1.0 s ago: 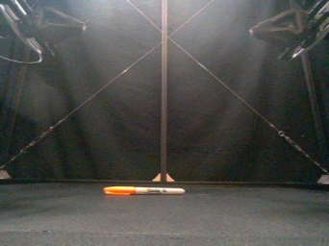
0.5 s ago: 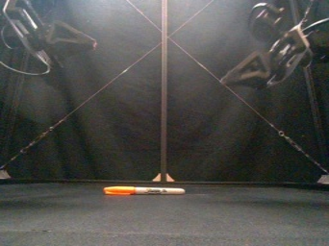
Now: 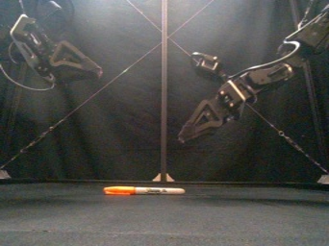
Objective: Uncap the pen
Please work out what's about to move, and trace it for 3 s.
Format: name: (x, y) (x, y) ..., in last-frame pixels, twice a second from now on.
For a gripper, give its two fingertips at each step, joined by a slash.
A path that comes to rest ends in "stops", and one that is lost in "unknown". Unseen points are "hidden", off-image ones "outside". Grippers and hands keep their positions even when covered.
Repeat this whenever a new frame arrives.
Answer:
orange-capped marker pen: (144, 191) (144, 191) (145, 187) (149, 166) (147, 152) stops
robot's left gripper: (93, 72)/(87, 64) (91, 81)/(83, 68) (90, 85)/(82, 72) (99, 115)/(93, 105) (110, 129)/(105, 121) (117, 148)/(112, 144) (119, 149)/(117, 147)
robot's right gripper: (183, 121)/(182, 127) (159, 163)/(161, 164) (161, 174)/(162, 174) (164, 146)/(164, 147) (164, 137)/(164, 139) (164, 137)/(164, 139) (166, 139)/(166, 141)

